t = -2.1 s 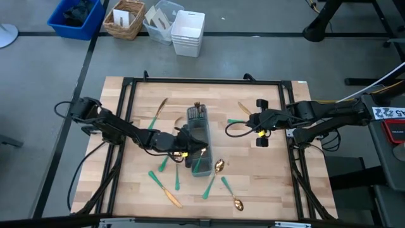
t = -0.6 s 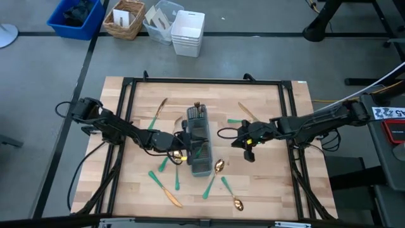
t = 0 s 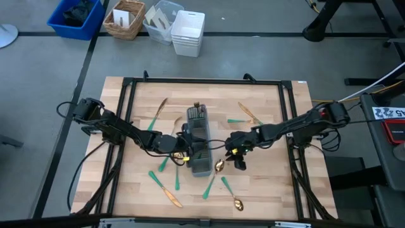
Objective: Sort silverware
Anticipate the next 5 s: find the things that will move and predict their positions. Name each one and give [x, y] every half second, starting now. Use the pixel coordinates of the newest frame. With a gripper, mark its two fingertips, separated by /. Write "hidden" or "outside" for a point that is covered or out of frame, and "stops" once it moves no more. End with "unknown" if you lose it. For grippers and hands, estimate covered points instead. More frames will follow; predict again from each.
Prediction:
gold spoon with green handle: [213, 178] [214, 178] [215, 181] [215, 184] [214, 181] [221, 166] [221, 142] [214, 131] [206, 140] [202, 144] [198, 145]
robot's left gripper: [206, 141]/[207, 146] [206, 141]/[207, 147] [206, 141]/[207, 146] [206, 143]/[207, 148] [198, 151]/[198, 157] [189, 160]/[189, 166] [182, 155]/[183, 160] [178, 148]/[180, 153] [177, 147]/[179, 152] [178, 147]/[180, 151] [173, 131]/[176, 133]
robot's right gripper: [226, 160]/[226, 156] [223, 163]/[223, 157] [221, 163]/[221, 160] [218, 164]/[218, 164] [219, 162]/[219, 162] [226, 149]/[226, 149] [235, 125]/[235, 125] [224, 117]/[224, 117] [208, 126]/[208, 126] [206, 133]/[206, 132] [210, 127]/[208, 123]

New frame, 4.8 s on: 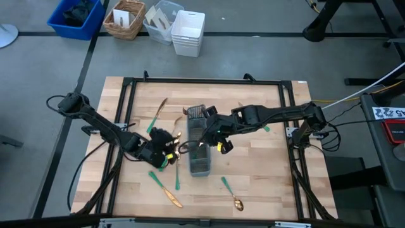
gold spoon with green handle: [199, 146] [195, 145] [191, 145] stops
gold fork with green handle: [173, 132] [173, 132] [173, 132] [173, 132] [173, 132] [170, 132] [167, 132] [164, 132] [180, 116] [197, 110] [202, 111]
robot's left gripper: [177, 138]/[180, 142] [170, 123]/[174, 125] [169, 120]/[173, 122] [172, 119]/[175, 121] [174, 121]/[177, 122] [175, 123]/[175, 123] [173, 123]/[173, 123] [174, 119]/[174, 119] [189, 104]/[189, 104] [207, 99]/[207, 99] [211, 102]/[211, 102]
robot's right gripper: [207, 134]/[205, 130] [222, 119]/[221, 115] [245, 114]/[245, 110] [250, 115]/[249, 111] [250, 115]/[250, 111] [251, 115]/[251, 111] [257, 116]/[257, 112] [247, 128]/[247, 125] [242, 132]/[243, 129] stops

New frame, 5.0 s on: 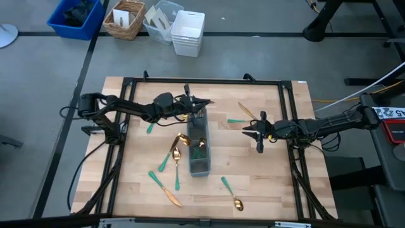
gold fork with green handle: [243, 121] [243, 121] [243, 121] [243, 121] [243, 121] [243, 121] [243, 121] [243, 121] [242, 119] [237, 115] [232, 111]
robot's left gripper: [211, 102]/[211, 102] [212, 109]/[212, 109] [212, 109]/[212, 111] [211, 108]/[212, 112] [202, 106]/[203, 110] [187, 111]/[188, 115] [185, 112]/[187, 116] [185, 112]/[187, 116] [185, 112]/[186, 116] [185, 112]/[186, 116] [180, 116]/[181, 120]
robot's right gripper: [242, 132]/[243, 129] [242, 132]/[243, 129] [242, 132]/[243, 129] [242, 132]/[243, 129] [247, 120]/[249, 118] [255, 118]/[258, 118] [259, 120]/[261, 120] [258, 121]/[260, 120] [257, 121]/[259, 120] [254, 118]/[254, 118] [246, 111]/[246, 111]

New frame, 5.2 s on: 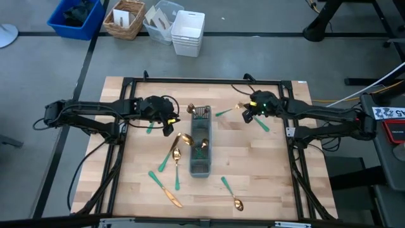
gold fork with green handle: [230, 110] [229, 94] [220, 99] [211, 108] [206, 110] [202, 114] stops
robot's left gripper: [179, 116]/[180, 120] [177, 120]/[178, 123] [168, 123]/[170, 126] [168, 124]/[170, 127] [169, 124]/[171, 126] [169, 123]/[171, 126] [169, 125]/[171, 127] [168, 146]/[170, 148] [164, 162]/[165, 164] [173, 180]/[171, 184] [161, 180]/[159, 184]
robot's right gripper: [244, 105]/[244, 105] [246, 89]/[246, 89] [242, 86]/[242, 86] [225, 95]/[225, 95] [220, 97]/[220, 97] [213, 108]/[213, 107] [213, 109]/[213, 105] [218, 108]/[217, 104] [225, 113]/[224, 109] stops

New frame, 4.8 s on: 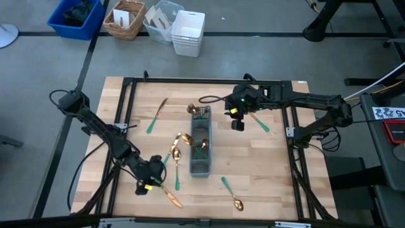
gold knife with green handle: [165, 189] [165, 189] [164, 188] [161, 185] [159, 182] [163, 186] stops

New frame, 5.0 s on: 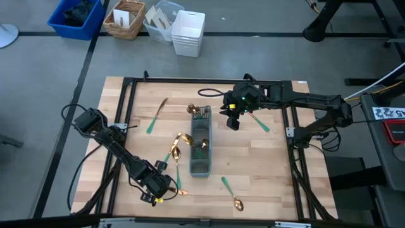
gold knife with green handle: [166, 188] [167, 187] [167, 187] [169, 186] [170, 186] [170, 186] [170, 186] [171, 187] [173, 191] [177, 191] [184, 190]
robot's left gripper: [160, 185]/[160, 186] [160, 185]/[160, 186] [162, 184]/[162, 184] [164, 184]/[164, 184] [164, 184]/[164, 185] [167, 185]/[166, 189] [168, 183]/[167, 187] [167, 185]/[167, 185] [169, 188]/[169, 188] [174, 189]/[174, 189] [184, 189]/[184, 189]
robot's right gripper: [220, 113]/[221, 109] [231, 123]/[231, 119] [237, 134]/[237, 130] [227, 146]/[227, 142] [226, 147]/[226, 144] [226, 147]/[226, 144] [226, 148]/[226, 144] [225, 150]/[225, 146] [225, 169]/[223, 165] [222, 189]/[220, 184] [215, 193]/[214, 189]

